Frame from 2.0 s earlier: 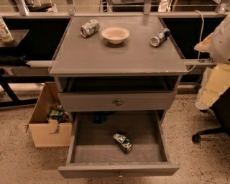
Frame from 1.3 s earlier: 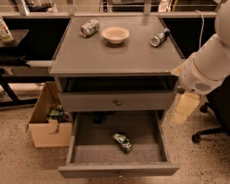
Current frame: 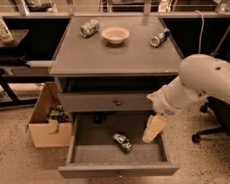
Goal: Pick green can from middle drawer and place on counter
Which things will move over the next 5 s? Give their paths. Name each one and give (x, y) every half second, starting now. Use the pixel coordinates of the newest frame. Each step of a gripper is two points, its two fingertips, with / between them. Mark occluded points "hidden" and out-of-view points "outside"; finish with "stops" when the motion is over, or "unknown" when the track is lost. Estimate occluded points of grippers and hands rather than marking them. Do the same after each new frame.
crushed green can: (123, 142) (123, 142) (123, 142) (123, 142) (123, 142) (123, 142) (123, 142) (122, 140) (123, 135) (125, 129) (129, 124)
robot gripper with yellow fingers: (146, 140)/(147, 96) (136, 150)/(139, 110) (130, 157)/(134, 120) (125, 161)/(132, 127) (123, 160)/(132, 130) (122, 157)/(132, 131) (120, 155)/(130, 132) (119, 150)/(126, 134) (121, 144)/(126, 131) (125, 139)/(128, 125) (130, 135)/(131, 119)

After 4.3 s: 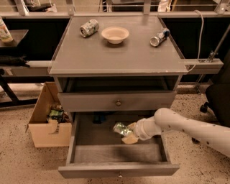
crushed green can: (124, 131) (128, 126) (129, 125) (128, 126) (128, 120) (129, 112) (130, 110) (137, 95) (143, 80) (146, 69) (148, 63)
robot gripper with yellow fingers: (123, 140)/(127, 126) (128, 136)/(130, 121) (130, 135)/(130, 119) (130, 136)/(130, 119) (131, 130)/(129, 112) (132, 122)/(129, 103) (134, 120)/(130, 101) (141, 106)/(138, 87) (147, 91)/(144, 71) (149, 80)/(148, 61) (150, 72)/(152, 55)

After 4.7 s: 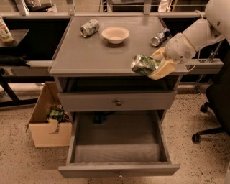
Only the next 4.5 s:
crushed green can: (147, 66) (149, 61) (149, 56) (149, 53) (148, 51) (146, 51) (144, 51) (144, 52) stops
robot gripper with yellow fingers: (149, 77)/(149, 58) (151, 70)/(153, 53) (150, 65)/(154, 50) (149, 61)/(154, 46) (147, 59)/(153, 45) (145, 58)/(151, 45) (144, 60)/(151, 44) (145, 63)/(151, 43) (147, 63)/(150, 42) (147, 62)/(150, 41)

